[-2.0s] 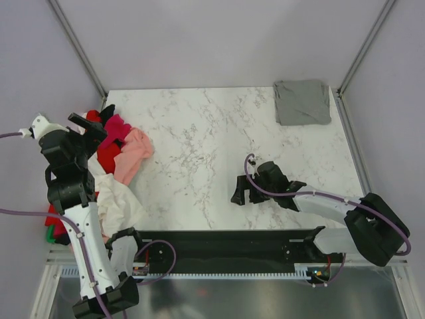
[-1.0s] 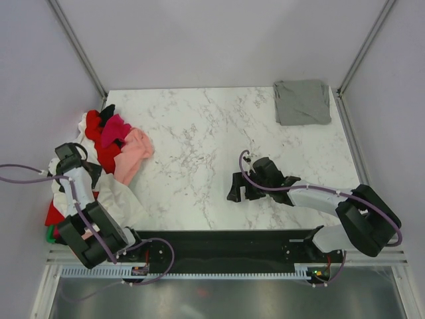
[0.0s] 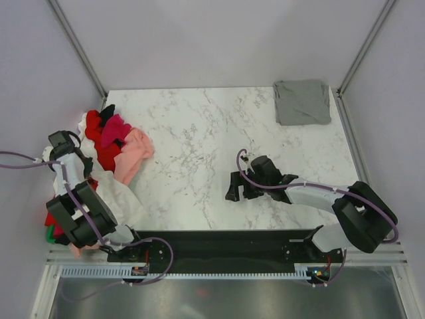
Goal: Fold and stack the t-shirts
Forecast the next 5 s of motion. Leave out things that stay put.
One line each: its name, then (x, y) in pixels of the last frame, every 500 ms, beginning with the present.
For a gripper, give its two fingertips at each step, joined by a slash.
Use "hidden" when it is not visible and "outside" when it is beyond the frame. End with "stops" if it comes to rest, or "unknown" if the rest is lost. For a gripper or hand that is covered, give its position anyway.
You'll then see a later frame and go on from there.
white t-shirt: (100, 185) (109, 166) (169, 156) (235, 165) (254, 167) (255, 166) (253, 162) (230, 150) (224, 147) (225, 146) (222, 139)
robot's left gripper: (88, 174)/(89, 172) (119, 109)/(119, 109) (219, 104)/(219, 104) (244, 119)/(258, 118) (211, 180)/(224, 181) (209, 183)/(224, 183) (213, 175)/(213, 175) (186, 175)/(186, 175) (186, 179)/(186, 179) (186, 179)/(186, 179) (184, 171)/(184, 171)
robot's right gripper: (226, 198)/(242, 194) (229, 199)/(246, 196) (260, 133)/(281, 132) (281, 147)/(305, 154) (283, 174)/(305, 183) (270, 192)/(291, 198) (275, 180)/(296, 187) (263, 153)/(284, 157) (269, 159)/(286, 165) (276, 153)/(287, 158) (280, 158)/(280, 158)

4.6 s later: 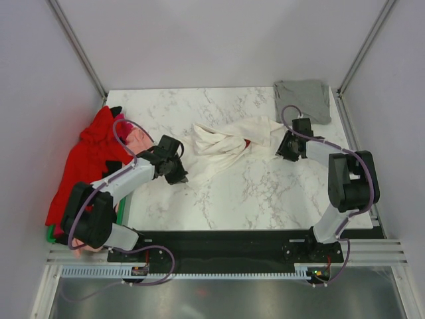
white t-shirt: (226, 146) (220, 136) (221, 135) (231, 147) (241, 160) (238, 161) (232, 163) (232, 163) (232, 163) (232, 163) (229, 162)
robot's left gripper: (186, 180)/(186, 180) (180, 149)/(180, 149) (123, 76)/(123, 76) (70, 93)/(70, 93) (109, 45)/(109, 45) (179, 96)/(196, 90) (183, 118)/(201, 113) (193, 123)/(209, 118) (179, 113)/(194, 108) (186, 117)/(191, 115) (176, 106)/(176, 106)
robot's right gripper: (277, 154)/(283, 157) (283, 140)/(283, 140) (361, 75)/(361, 75) outside (398, 83)/(398, 83) (303, 115)/(323, 125) (267, 144)/(287, 152) (257, 168)/(276, 176) (271, 172)/(290, 181) (273, 173)/(292, 181) (275, 174)/(294, 182)

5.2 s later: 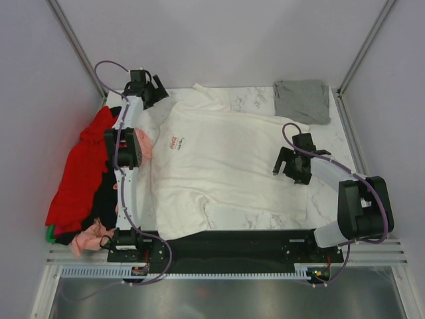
white t-shirt: (225, 161) (225, 161) (226, 159) (226, 154) (226, 152) (226, 152) (226, 152) (227, 150) (228, 148) (229, 148) (231, 148)
robot's left gripper: (155, 104)/(169, 96) (153, 126)/(172, 117) (168, 179)/(185, 172) (174, 156)/(191, 147) (163, 193)/(180, 183) (165, 228)/(181, 220) (172, 222)/(177, 220) (180, 209)/(180, 209) (181, 199)/(181, 199) (178, 195)/(178, 195) (168, 172)/(168, 172)
robot's right gripper: (275, 174)/(294, 181) (276, 171)/(295, 179) (275, 170)/(294, 179) (277, 144)/(296, 152) (297, 159)/(315, 172) (292, 178)/(310, 192) (289, 177)/(306, 190) (294, 177)/(310, 191) (298, 173)/(309, 184) (305, 182)/(305, 182) (318, 169)/(318, 169)

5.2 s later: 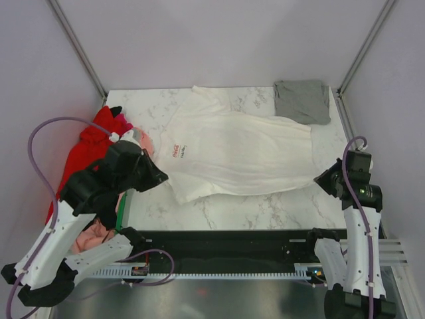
white t-shirt: (232, 149) (234, 146) (233, 141) (233, 141) (233, 141) (234, 141) (235, 138) (235, 145) (234, 164) (234, 167) (234, 167)
robot's left gripper: (167, 176)/(167, 176) (173, 153)/(173, 153) (182, 122)/(182, 122) (167, 132)/(182, 128) (160, 177)/(177, 169) (164, 176)/(177, 169) (170, 152)/(170, 152) (164, 184)/(164, 184) (157, 206)/(168, 193) (154, 139)/(169, 126) (173, 109)/(187, 101)
robot's right gripper: (316, 179)/(316, 179) (313, 169)/(313, 169) (305, 159)/(305, 159) (305, 142)/(319, 156) (302, 172)/(314, 184) (306, 178)/(307, 180) (314, 157)/(314, 157) (313, 187)/(313, 187) (312, 183)/(323, 203) (313, 136)/(327, 151) (302, 126)/(313, 133)

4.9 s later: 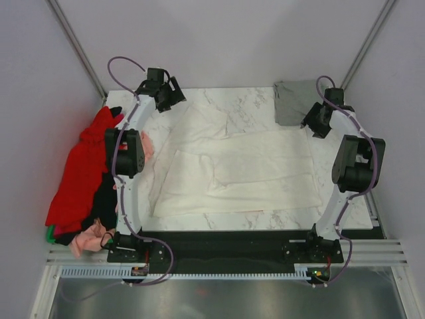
white t-shirt: (234, 167) (234, 167) (234, 167) (234, 167) (234, 167) (234, 168) (235, 173) (236, 184) stops
robot's left gripper: (171, 107)/(185, 99) (177, 113)/(190, 105) (184, 107)/(195, 99) (191, 106)/(198, 100) (197, 107)/(197, 107) (191, 103)/(191, 103) (173, 131)/(173, 131) (159, 168)/(159, 168) (153, 172)/(153, 172) (142, 188)/(156, 175) (174, 189)/(188, 180)
robot's right gripper: (303, 127)/(314, 135) (301, 129)/(310, 134) (299, 129)/(305, 132) (302, 130)/(306, 132) (304, 131)/(304, 131) (305, 129)/(305, 129) (309, 141)/(309, 141) (317, 162)/(317, 162) (315, 168)/(315, 168) (307, 159)/(321, 176) (276, 160)/(293, 170)

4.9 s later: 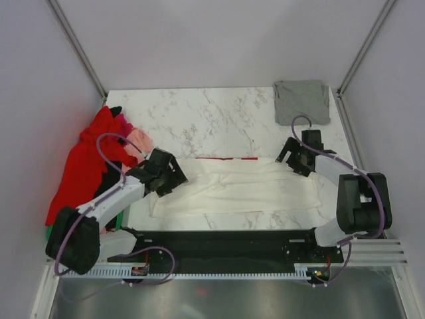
white t-shirt: (236, 185) (238, 179) (221, 175) (209, 173) (209, 165) (209, 155) (209, 149) (209, 149) (209, 149) (212, 151) (215, 152)
robot's left gripper: (171, 189)/(186, 180) (193, 155)/(206, 145) (218, 107)/(233, 96) (160, 116)/(178, 106) (163, 158)/(180, 149) (166, 167)/(183, 160) (168, 199)/(183, 191) (170, 211)/(183, 204) (173, 208)/(181, 203) (186, 209)/(186, 209) (194, 197)/(194, 197)
robot's right gripper: (277, 160)/(294, 170) (264, 172)/(280, 182) (216, 164)/(237, 169) (200, 160)/(220, 161) (202, 141)/(219, 145) (201, 126)/(217, 130) (227, 144)/(244, 146) (230, 208)/(244, 211) (228, 209)/(231, 210) (236, 211)/(236, 211) (248, 205)/(248, 205)

